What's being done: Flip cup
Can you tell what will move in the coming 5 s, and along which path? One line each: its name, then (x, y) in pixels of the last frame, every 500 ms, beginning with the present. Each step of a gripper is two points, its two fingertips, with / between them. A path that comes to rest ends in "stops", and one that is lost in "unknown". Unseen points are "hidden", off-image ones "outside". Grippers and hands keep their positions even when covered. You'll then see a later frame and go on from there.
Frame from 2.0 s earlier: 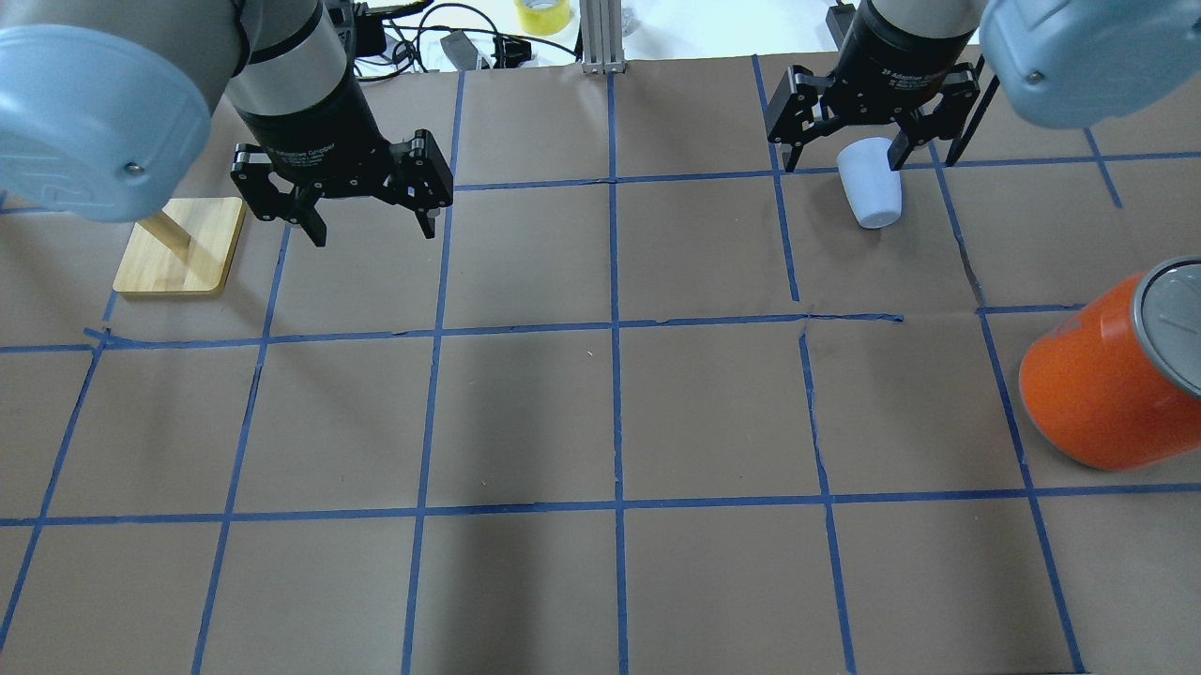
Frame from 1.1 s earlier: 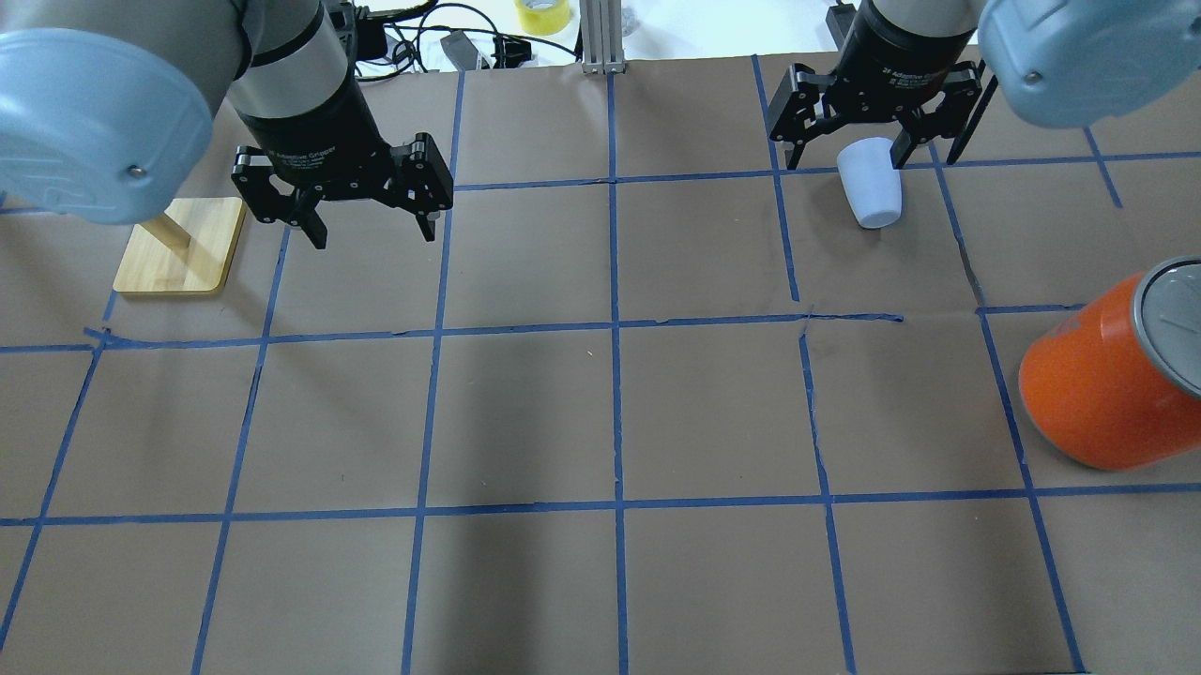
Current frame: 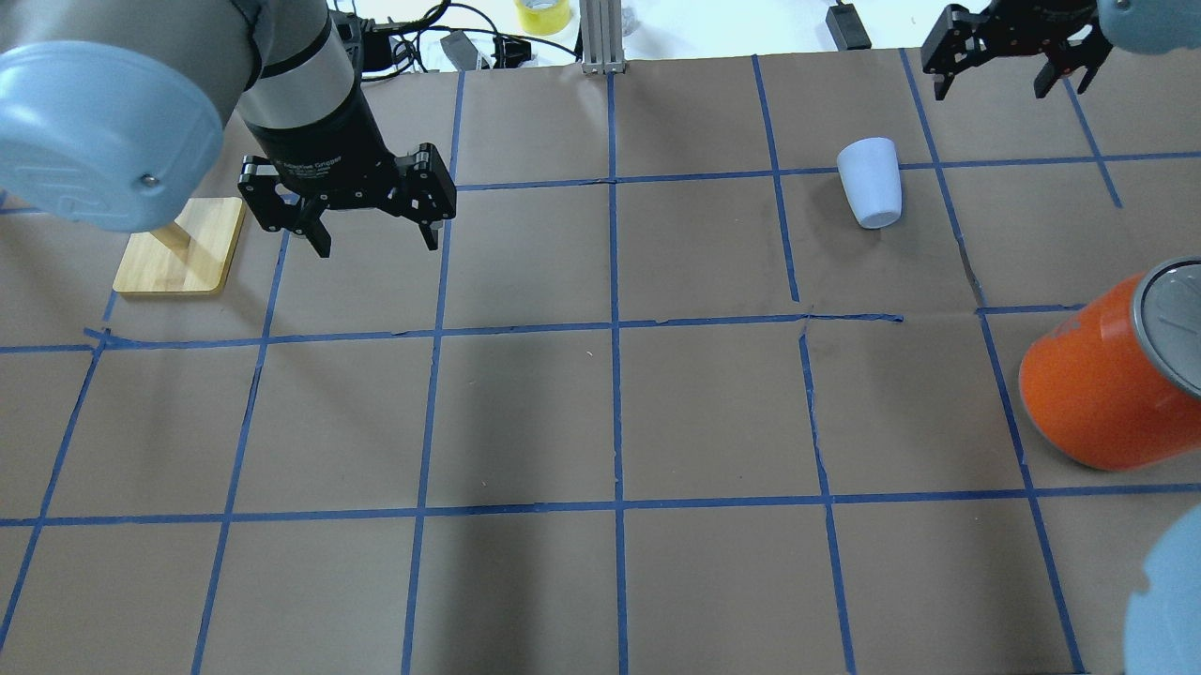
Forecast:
pale blue cup: (871, 182) (871, 182) (871, 182) (871, 182) (872, 185) (874, 186) (873, 187) (871, 188) (874, 188) (850, 181) (801, 183)
robot's right gripper: (948, 113)/(1031, 108) (912, 132)/(984, 128) (877, 157)/(943, 151) (864, 162)/(928, 155) (857, 163)/(919, 156) (849, 168)/(910, 161) (846, 166)/(907, 167) (841, 168)/(896, 173) (858, 173)/(883, 175) (833, 163)/(853, 162) (770, 167)/(788, 159)

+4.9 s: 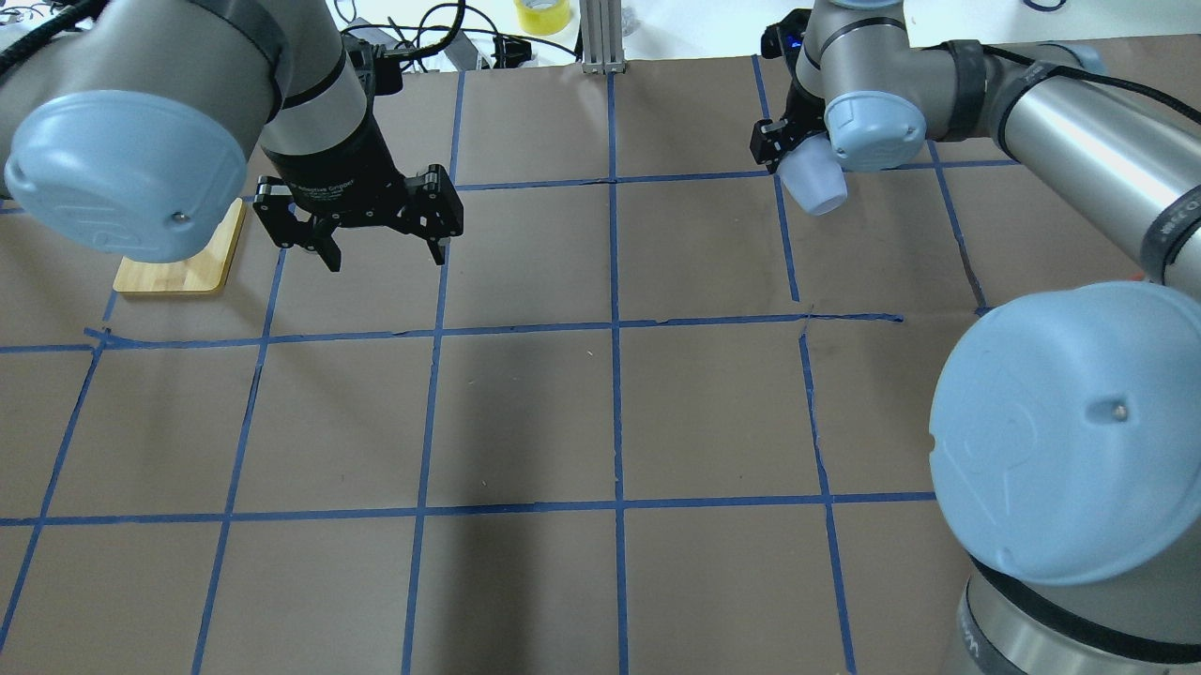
pale blue cup: (811, 174) (776, 203) (747, 235) (738, 253) (728, 258) (713, 259) (698, 260) (669, 275) (649, 287) hidden hidden
robot's right gripper: (790, 163)/(809, 157) (734, 186)/(750, 176) (715, 239)/(725, 224) (706, 259)/(714, 243) (701, 261)/(709, 245) (684, 264)/(692, 248) (653, 261)/(659, 243) (629, 276)/(634, 258) (607, 287)/(612, 269) (595, 296)/(599, 278) (584, 307)/(588, 288)

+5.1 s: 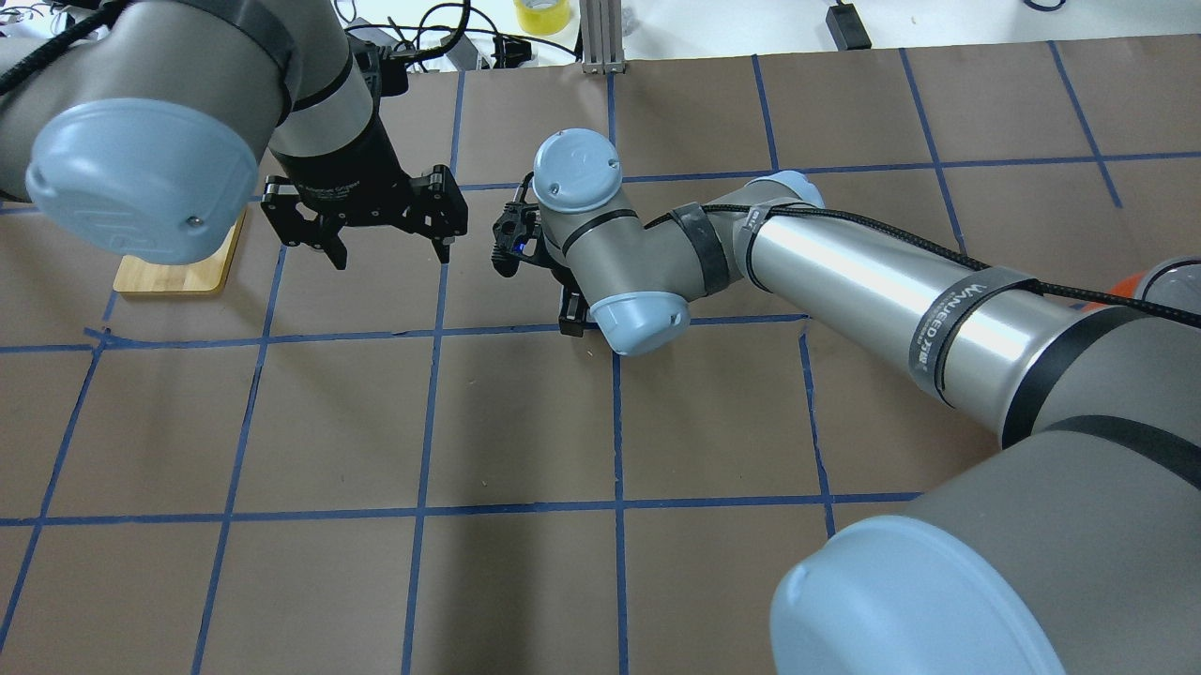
robot's right gripper: (582, 308)/(586, 289) (575, 309)/(579, 291) (568, 313)/(572, 295) (554, 317)/(561, 289) (549, 318)/(558, 281) (577, 295)/(589, 255) (632, 271)/(649, 232) (692, 241)/(723, 201) (732, 195)/(794, 156) (796, 170)/(884, 143) (839, 170)/(942, 147)

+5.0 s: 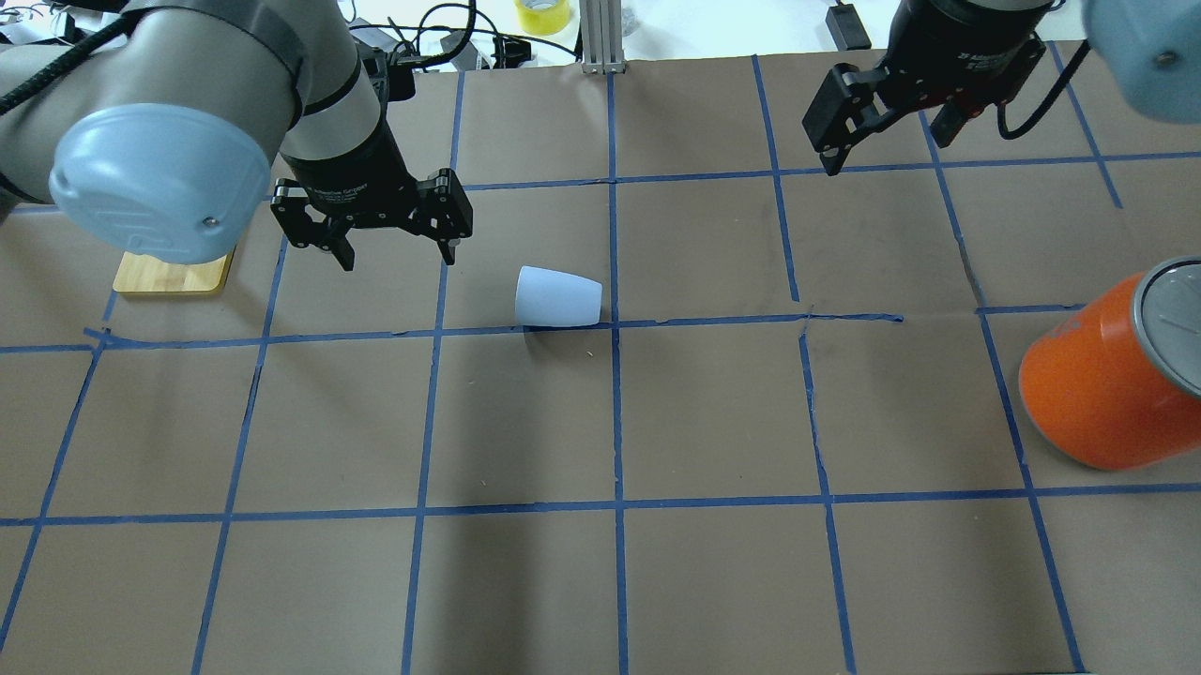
robot's left gripper: (356, 266)/(448, 259) (359, 263)/(450, 259) (362, 246)/(445, 248) (424, 231)/(496, 229) (451, 250)/(508, 250) (494, 264)/(541, 256) (509, 282)/(554, 268) (527, 296)/(570, 274) (541, 307)/(580, 282) (559, 297)/(580, 284) (554, 277)/(558, 275)
robot's right gripper: (839, 170)/(942, 147) (839, 161)/(944, 141) (833, 160)/(941, 149) (826, 135)/(934, 136) (824, 130)/(931, 131) (823, 133)/(930, 133) (822, 138)/(927, 138) stops

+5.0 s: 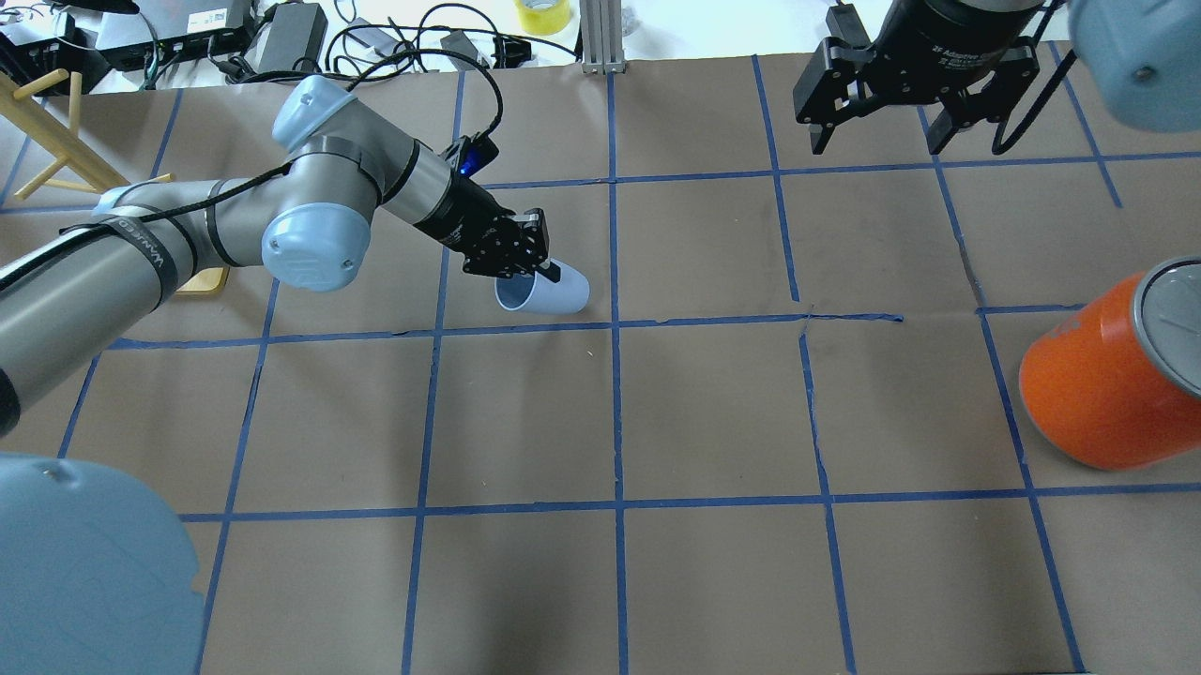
pale blue cup: (542, 287) (521, 261) (417, 215) (372, 194) (371, 210) (368, 224) (359, 227) (363, 224) stops
robot's left gripper: (555, 278)/(558, 276) (527, 241)/(531, 240) (443, 210)/(448, 210) (394, 196)/(399, 197) (393, 219)/(397, 219) (394, 230)/(398, 231) (381, 233)/(385, 233) (384, 235)/(388, 236) (387, 228)/(392, 229) (350, 189)/(404, 202) (325, 153)/(396, 165)

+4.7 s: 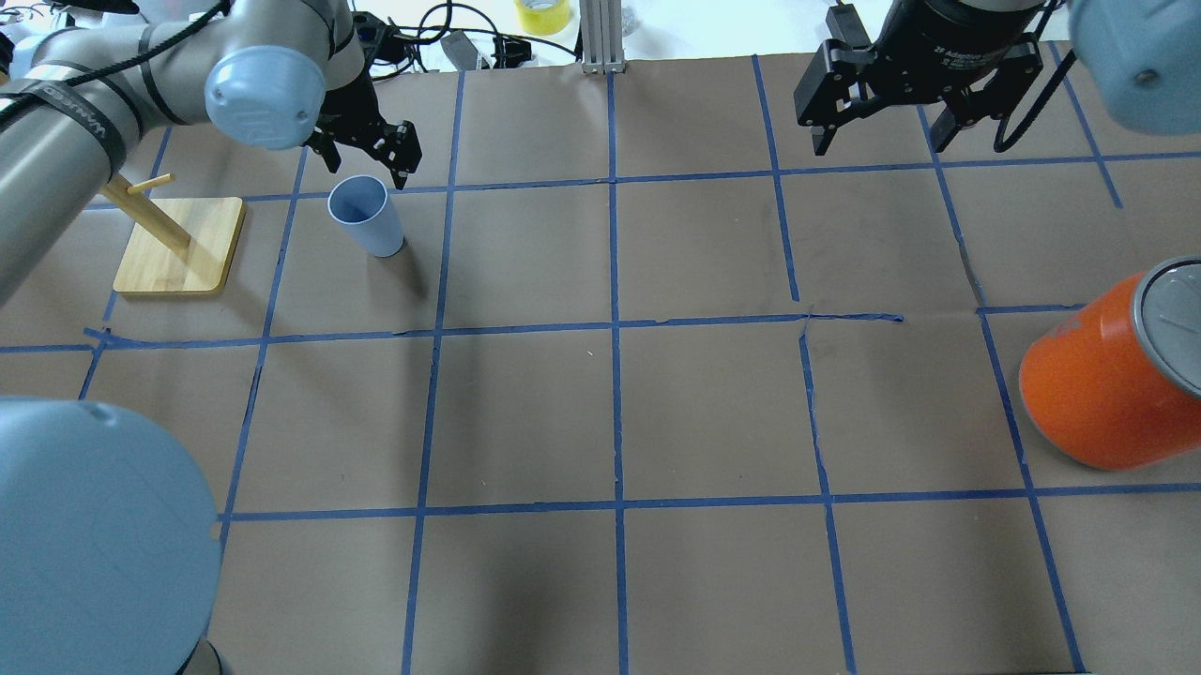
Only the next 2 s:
robot's left gripper: (337, 169)/(399, 183) (316, 147)/(397, 156) (311, 158)/(413, 150) (317, 152)/(419, 142) (324, 173)/(425, 164)
robot's right gripper: (822, 146)/(928, 143) (822, 151)/(928, 148) (814, 156)/(919, 155) (780, 153)/(878, 148) (788, 138)/(889, 132)

